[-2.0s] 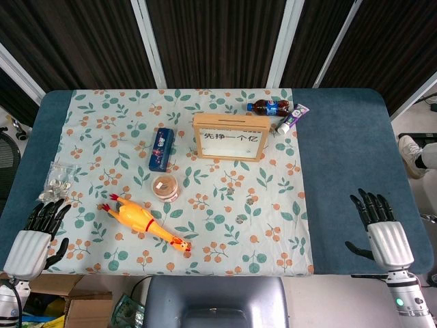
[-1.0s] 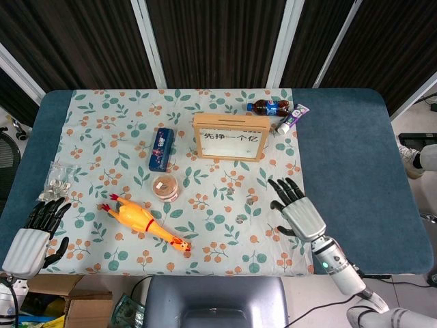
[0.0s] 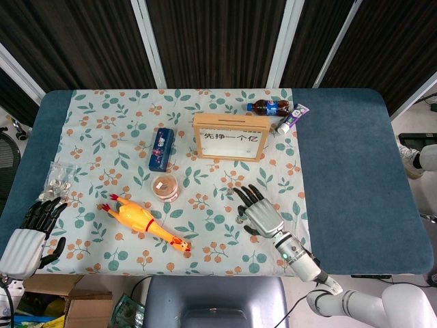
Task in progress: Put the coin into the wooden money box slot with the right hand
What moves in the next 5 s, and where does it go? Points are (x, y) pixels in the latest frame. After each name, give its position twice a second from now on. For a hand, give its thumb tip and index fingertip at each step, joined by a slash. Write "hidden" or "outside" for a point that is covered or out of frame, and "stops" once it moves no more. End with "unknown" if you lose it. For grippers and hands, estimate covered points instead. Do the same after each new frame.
small silver coin: (239, 220) (239, 220) (239, 220) (239, 220) (239, 220) (239, 220) (238, 221) hidden hidden hidden (243, 157)
right robot hand: (244, 227)/(241, 215) (242, 226)/(239, 218) (242, 225)/(240, 217) (243, 225)/(240, 217) (242, 224)/(239, 217) (240, 223)/(237, 220) (238, 223)/(236, 219) (235, 223)/(235, 220) (234, 220)/(235, 217) (238, 202)/(239, 199) (242, 159)/(244, 155)

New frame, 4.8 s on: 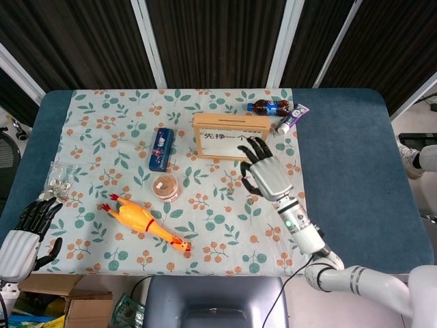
small silver coin: (244, 178) (243, 127) (242, 120) (241, 114) (237, 118) (232, 140) (230, 153) stops
right robot hand: (242, 180)/(244, 176) (242, 129)/(244, 125) (241, 122)/(243, 119) (239, 116)/(241, 113) (235, 120)/(238, 117) (235, 122)/(236, 115) (235, 120)/(233, 106) (244, 153)/(237, 121) (262, 193)/(256, 165) (260, 213)/(257, 200) (257, 209)/(255, 198)

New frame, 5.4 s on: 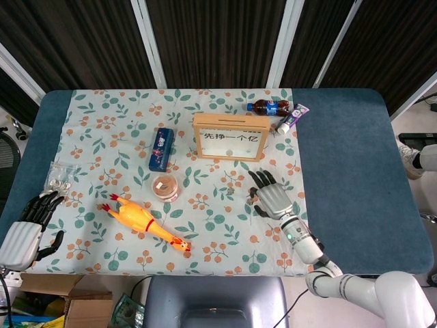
small silver coin: (250, 202) (250, 202) (250, 202) (250, 202) (250, 202) (250, 202) (250, 202) (250, 202) (249, 203) (247, 202) (243, 193)
right robot hand: (255, 206)/(253, 197) (252, 207)/(249, 199) (252, 207)/(249, 199) (251, 206)/(250, 199) (252, 206)/(250, 199) (252, 206)/(250, 198) (252, 206)/(249, 198) (250, 206)/(248, 199) (248, 205)/(247, 201) (246, 204)/(246, 200) (242, 194)/(242, 191)

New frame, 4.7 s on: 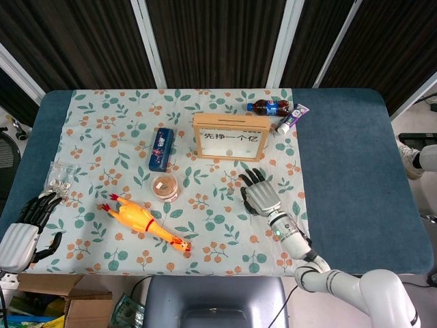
small silver coin: (247, 201) (240, 186) (237, 126) hidden hidden hidden (238, 153) hidden (238, 153) stops
right robot hand: (245, 202)/(245, 200) (239, 187)/(240, 184) (236, 128)/(238, 124) (241, 122)/(243, 119) (242, 120)/(244, 117) (240, 121)/(242, 119) (241, 121)/(240, 111) (231, 139)/(226, 117) (253, 192)/(247, 176) (249, 198)/(244, 185) (238, 195)/(234, 186)

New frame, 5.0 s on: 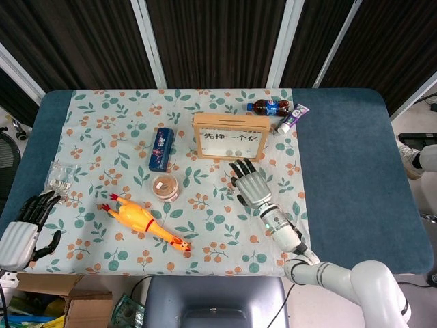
small silver coin: (230, 191) (230, 191) (230, 191) (230, 191) (230, 191) (230, 191) hidden hidden hidden (224, 140) hidden
right robot hand: (238, 195)/(234, 186) (234, 197)/(230, 189) (235, 196)/(231, 189) (234, 195)/(231, 189) (232, 195)/(229, 189) (231, 194)/(229, 189) (229, 195)/(227, 190) (228, 193)/(227, 190) (224, 188)/(225, 184) (223, 142)/(225, 138) (242, 108)/(245, 105)

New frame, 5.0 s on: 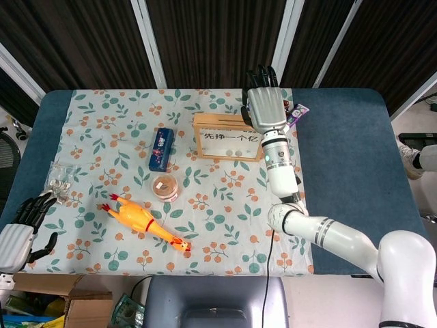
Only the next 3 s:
right robot hand: (242, 108)/(245, 105) (239, 118)/(242, 115) (238, 122)/(240, 119) (238, 121)/(240, 118) (235, 121)/(232, 103) (298, 161)/(297, 121) (357, 211)/(363, 169)

